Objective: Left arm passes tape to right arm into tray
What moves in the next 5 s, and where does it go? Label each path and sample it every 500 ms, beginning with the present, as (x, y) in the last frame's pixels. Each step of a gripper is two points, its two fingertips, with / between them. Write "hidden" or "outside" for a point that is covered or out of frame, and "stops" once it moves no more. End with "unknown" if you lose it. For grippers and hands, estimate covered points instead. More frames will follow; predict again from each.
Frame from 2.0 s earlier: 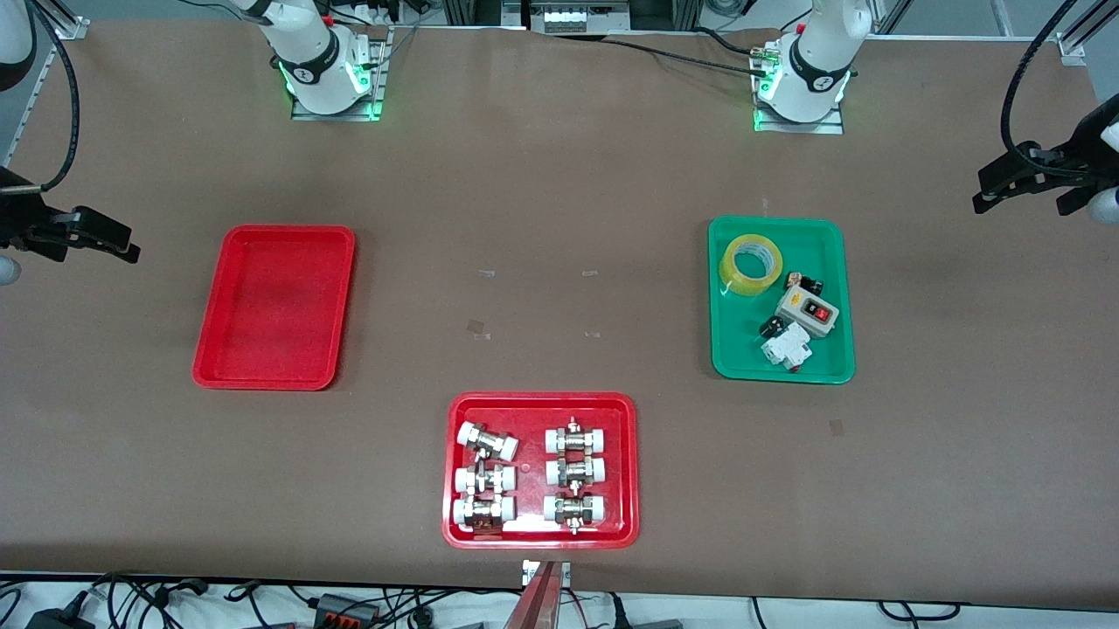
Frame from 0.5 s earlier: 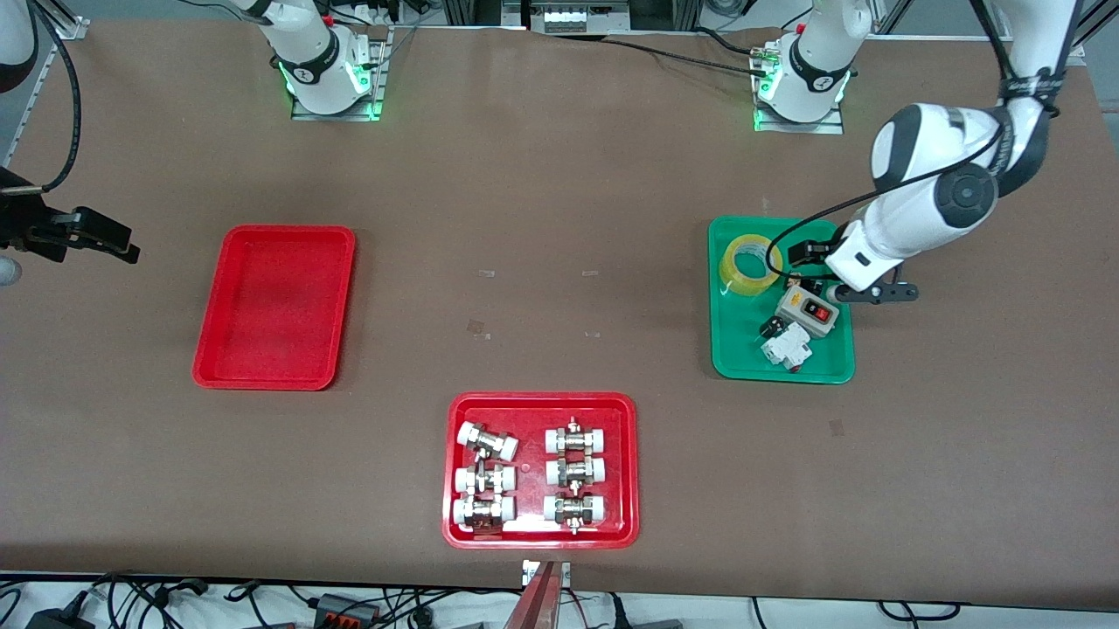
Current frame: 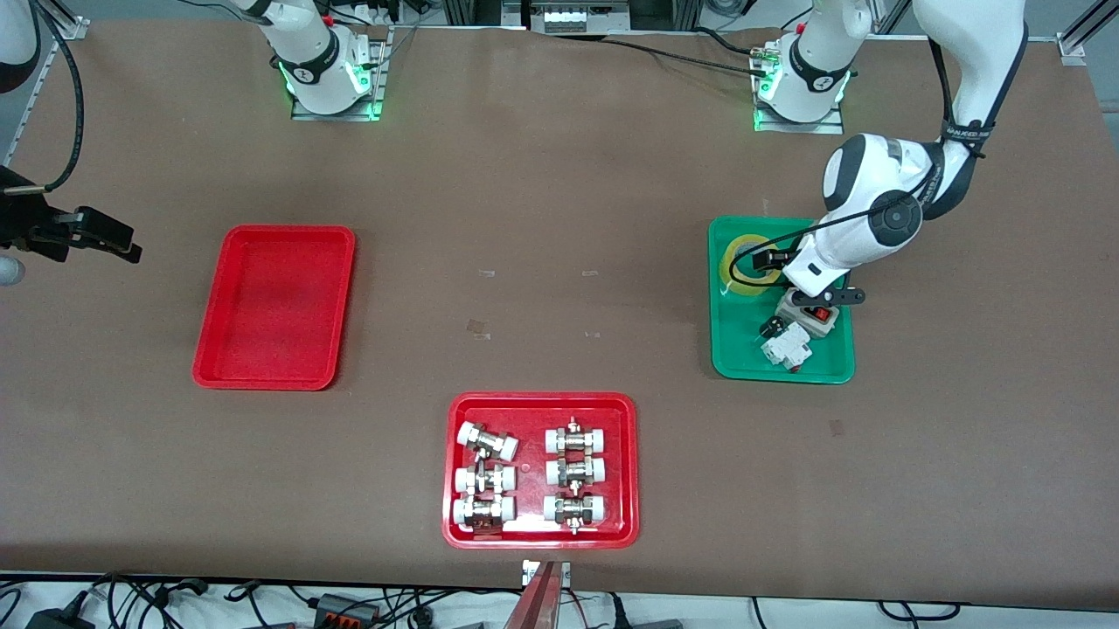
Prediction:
yellow tape roll: (750, 264) (750, 264) (750, 264) (753, 261) (672, 244) (571, 223) (497, 210) (476, 211) stops
robot's left gripper: (760, 267)/(803, 265) (758, 263)/(793, 261) (768, 262)/(778, 262) (771, 261)/(781, 261) (717, 245)/(728, 245) (608, 215)/(619, 215) (503, 200)/(514, 201) (493, 207)/(505, 207) stops
robot's right gripper: (67, 255)/(135, 256) (68, 254)/(135, 256) (63, 254)/(131, 256) (64, 254)/(131, 256) (66, 255)/(134, 256) (113, 267)/(174, 266) (213, 279)/(261, 268) (315, 263)/(352, 231) (387, 238)/(424, 192) (416, 243)/(454, 197) (427, 242)/(465, 198)

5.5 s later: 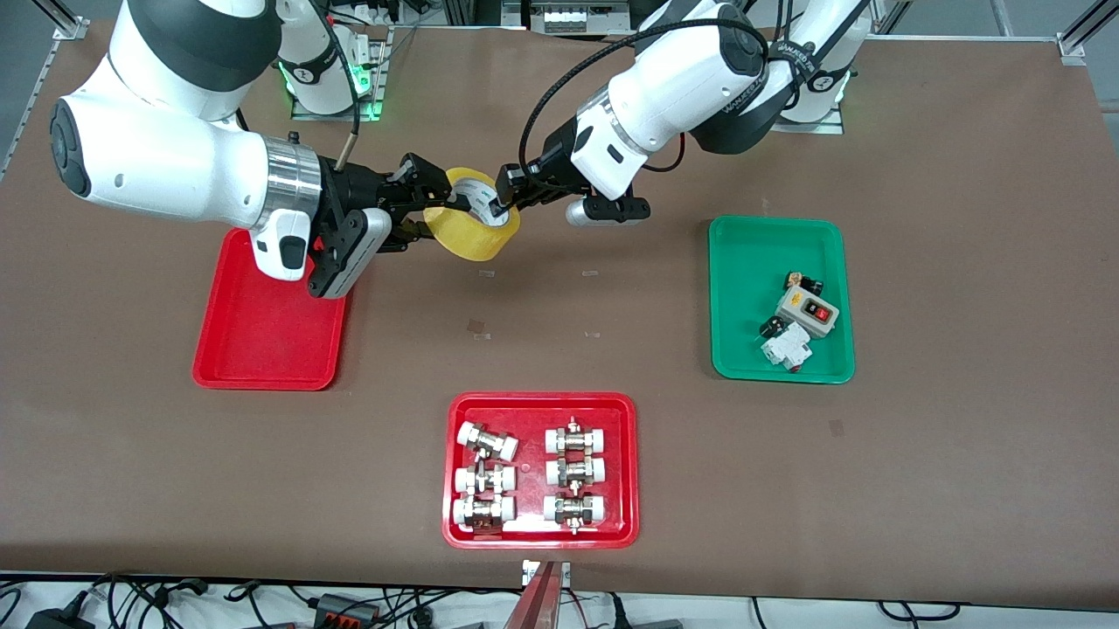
yellow tape roll: (470, 215) (470, 218) (470, 221) (438, 248) (367, 289) (301, 301) (277, 296) (279, 291) (268, 296) (255, 304) (271, 295)
robot's left gripper: (493, 210)/(504, 210) (490, 209)/(505, 210) (489, 205)/(536, 206) (596, 219)/(648, 215) (694, 246)/(748, 233) (751, 247)/(809, 238) (867, 239)/(931, 237) (951, 235)/(1022, 236) (986, 225)/(1060, 228) (992, 214)/(1070, 217) (1003, 202)/(1082, 205)
robot's right gripper: (445, 232)/(467, 206) (445, 233)/(466, 208) (444, 238)/(465, 213) (435, 254)/(456, 233) (331, 303)/(348, 294) (271, 317)/(284, 317) (251, 300)/(258, 301) (259, 299)/(264, 298) (252, 304)/(260, 300) (235, 314)/(248, 308) (251, 307)/(258, 301)

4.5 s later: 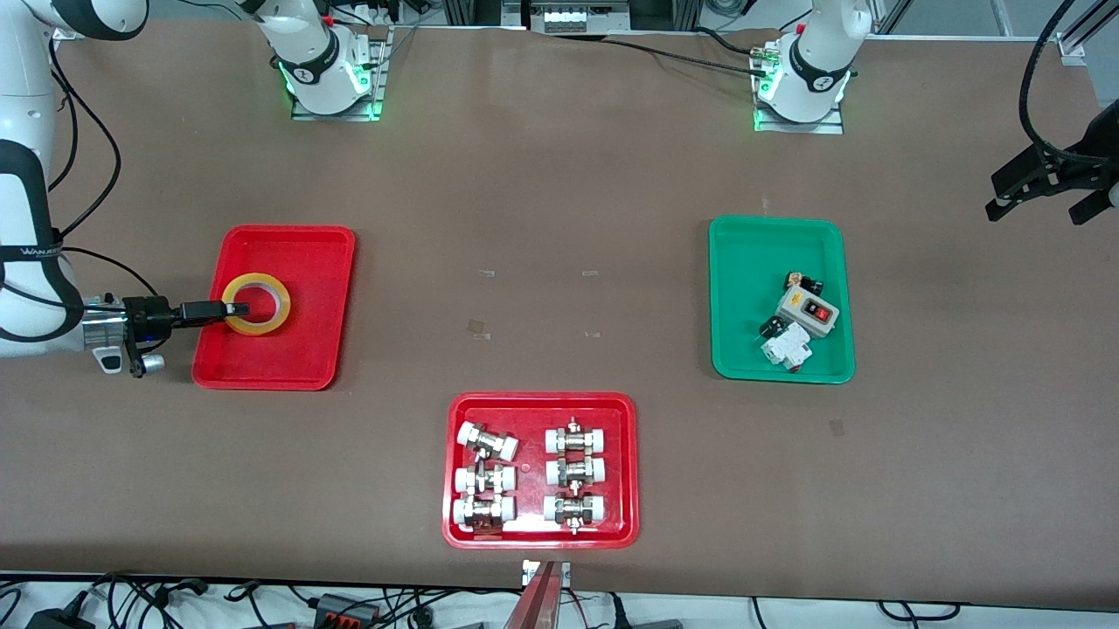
robot's right gripper: (235, 314)/(248, 308) (251, 307)/(258, 301) (243, 313)/(254, 306) (230, 328)/(249, 316) (196, 348)/(225, 328) (161, 353)/(208, 343) (123, 322)/(181, 322) (41, 309)/(113, 310) (23, 305)/(100, 308) (49, 261)/(122, 264) (67, 243)/(137, 246)

